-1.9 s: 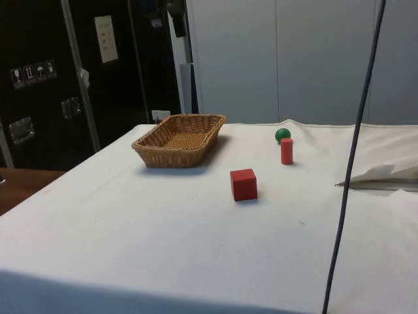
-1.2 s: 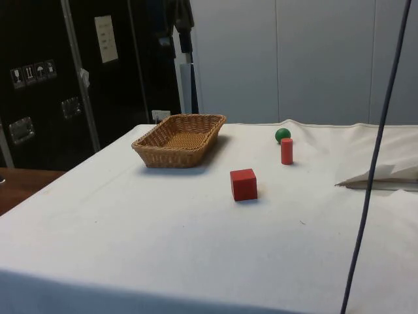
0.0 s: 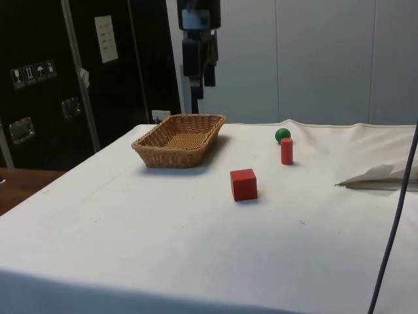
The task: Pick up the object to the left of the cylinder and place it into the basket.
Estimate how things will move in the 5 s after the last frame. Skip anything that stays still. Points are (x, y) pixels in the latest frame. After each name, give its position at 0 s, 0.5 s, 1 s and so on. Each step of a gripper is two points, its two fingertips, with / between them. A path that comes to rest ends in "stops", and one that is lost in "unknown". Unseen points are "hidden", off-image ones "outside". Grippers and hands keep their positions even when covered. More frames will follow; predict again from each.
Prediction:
red cube: (244, 184) (244, 184) (244, 184) (244, 184) (244, 184) (244, 184) (244, 184) (244, 184) (243, 184) (238, 175) (229, 158)
black two-finger gripper: (197, 97)/(210, 85) (215, 122)/(225, 108) (223, 143)/(228, 127) (231, 163)/(234, 144) (241, 180)/(241, 162) (247, 192)/(246, 173) (249, 194)/(247, 177) (248, 194)/(246, 180) (246, 193)/(245, 182) (241, 184)/(240, 173) (233, 166)/(232, 156)

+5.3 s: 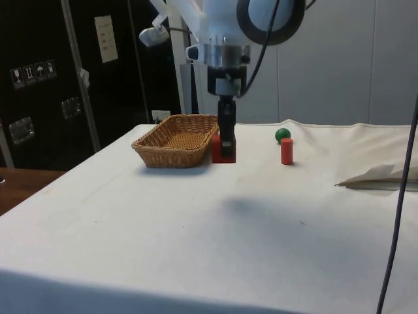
red cube: (224, 149) (214, 137) (202, 123) (190, 112) (182, 108) (180, 112) (180, 118) (180, 125) (180, 133) (180, 138) (180, 138)
black two-finger gripper: (227, 156)/(227, 148) (216, 144)/(218, 135) (204, 129)/(206, 122) (191, 117)/(194, 111) (182, 114)/(186, 108) (180, 119)/(184, 113) (180, 125)/(183, 119) (180, 130)/(183, 123) (180, 135)/(184, 126) (179, 135)/(184, 125) (176, 126)/(182, 115)

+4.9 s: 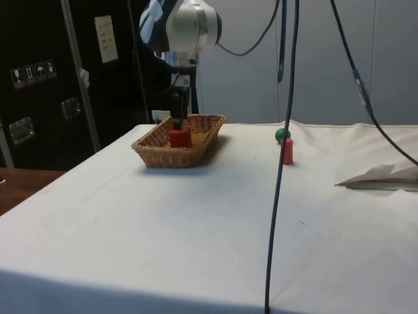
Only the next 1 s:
black two-finger gripper: (177, 130)/(183, 118) (174, 114)/(180, 103) (172, 103)/(178, 92)

